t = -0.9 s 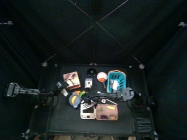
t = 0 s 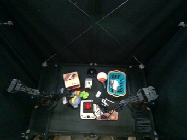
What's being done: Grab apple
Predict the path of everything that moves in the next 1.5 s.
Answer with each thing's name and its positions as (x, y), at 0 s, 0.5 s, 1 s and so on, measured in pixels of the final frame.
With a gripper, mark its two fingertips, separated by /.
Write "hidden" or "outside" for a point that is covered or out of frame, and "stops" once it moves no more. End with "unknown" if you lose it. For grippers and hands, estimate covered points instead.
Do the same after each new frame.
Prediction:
robot's left gripper: (73, 94)/(74, 100) (75, 96)/(75, 101) (79, 99)/(79, 105) (88, 103)/(87, 110)
robot's right gripper: (94, 113)/(99, 109) (95, 105)/(97, 98) (102, 96)/(104, 89) (102, 102)/(104, 95)

